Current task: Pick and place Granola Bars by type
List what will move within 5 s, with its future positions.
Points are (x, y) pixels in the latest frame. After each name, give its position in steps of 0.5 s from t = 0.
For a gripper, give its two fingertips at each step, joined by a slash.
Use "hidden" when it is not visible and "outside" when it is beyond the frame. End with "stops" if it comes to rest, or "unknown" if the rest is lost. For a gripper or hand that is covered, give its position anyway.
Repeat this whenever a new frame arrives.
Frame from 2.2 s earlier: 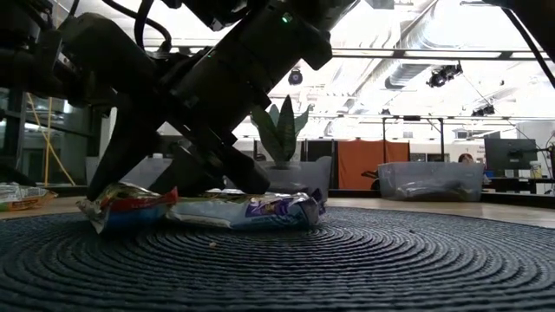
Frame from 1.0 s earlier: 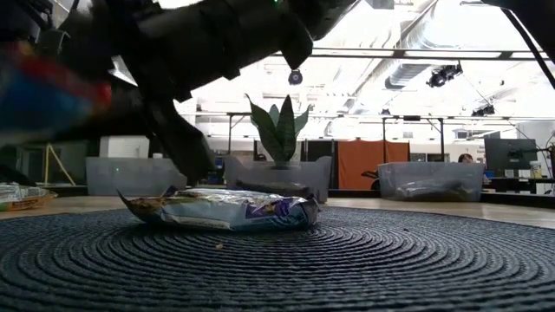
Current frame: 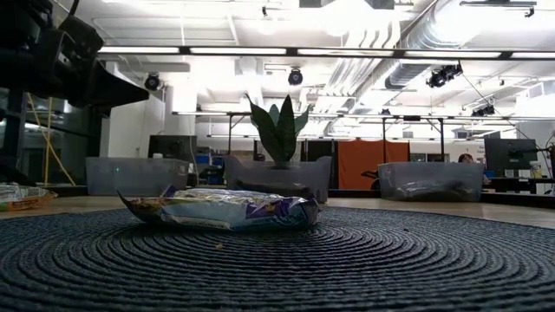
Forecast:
red and blue granola bar: hidden hidden (287, 51) (286, 100) (282, 137) (283, 145) (283, 158) (283, 174) (283, 180) stops
robot's right gripper: outside outside (267, 49)/(268, 49) (274, 104)/(274, 101) (262, 134)/(262, 131) (265, 147)/(265, 144) (265, 147)/(264, 143) (265, 147)/(263, 142) (251, 132)/(253, 124) (218, 89)/(229, 87) (183, 12)/(201, 24)

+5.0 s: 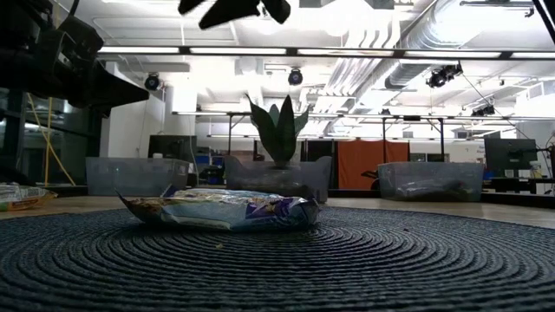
robot's left gripper: (147, 98)/(147, 98) (147, 98)/(147, 98) (147, 98)/(147, 98) (142, 69)/(142, 69) (140, 56)/(140, 56) (136, 52)/(136, 52) (138, 50)/(138, 50) (140, 32)/(140, 32) (142, 19)/(142, 19) (113, 10)/(113, 10) (76, 21)/(76, 21)
robot's right gripper: (183, 12)/(201, 24) outside outside outside/(189, 9) outside outside outside (407, 32)/(407, 32) (423, 0)/(423, 0) (422, 2)/(422, 2) (416, 15)/(416, 15)

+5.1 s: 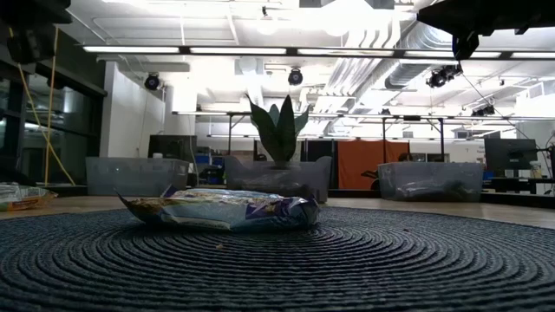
orange and white granola bar: (17, 198) (17, 198) (17, 198) (17, 198) (17, 198) (17, 198) (18, 197) (19, 197) (20, 196) (24, 187) (31, 175)
robot's left gripper: (73, 23)/(73, 23) (10, 68)/(10, 67) (23, 100)/(23, 100) (9, 118)/(28, 111) outside/(14, 143) outside/(12, 179) outside outside outside outside (73, 147)/(75, 145)

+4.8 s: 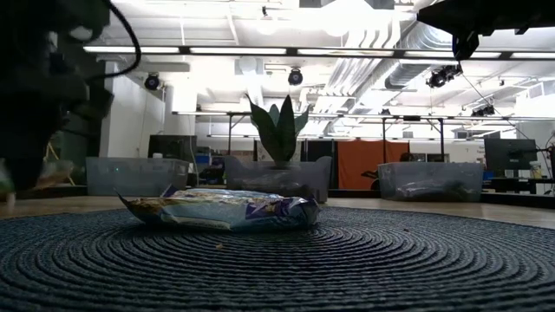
robot's left gripper: (29, 180)/(31, 180) (144, 73)/(145, 68) outside outside outside outside outside outside outside outside outside
robot's right gripper: (416, 15)/(416, 15) (416, 16)/(416, 16) (416, 14)/(416, 14) (408, 8)/(408, 8) outside outside outside outside outside/(296, 1) outside/(297, 0) outside

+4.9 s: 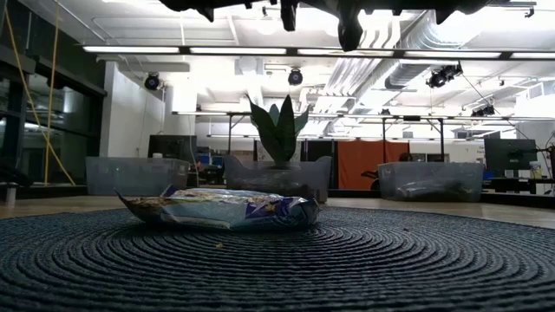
orange and white granola bar: hidden hidden hidden hidden (309, 2) (364, 22) (392, 53) (408, 95) (417, 137) (418, 154) (414, 164)
robot's left gripper: outside outside outside outside outside (231, 17)/(232, 1) (221, 35)/(222, 17) (215, 38)/(215, 20) stops
robot's right gripper: outside outside outside outside outside/(307, 1) (347, 29)/(347, 32) (381, 73)/(383, 75) (416, 117)/(417, 117) (438, 151)/(438, 151) (442, 161)/(441, 160) (434, 175)/(434, 174)

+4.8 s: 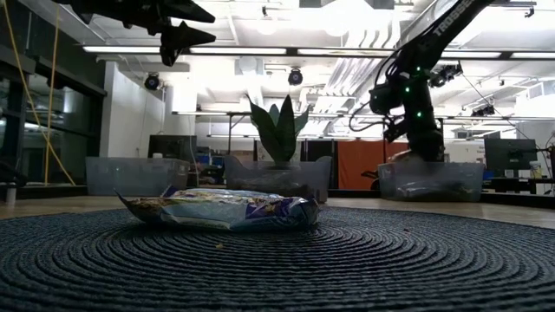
orange and white granola bar: (415, 161) (414, 168) (416, 177) (417, 181) stops
robot's right gripper: (433, 169)/(433, 168) (435, 176)/(435, 175) (443, 176)/(442, 173) (436, 154)/(437, 151) (398, 95)/(398, 95) (397, 31)/(397, 31) outside (422, 14)/(422, 14) (434, 11)/(434, 11) (437, 18)/(437, 18) (438, 12)/(438, 12)

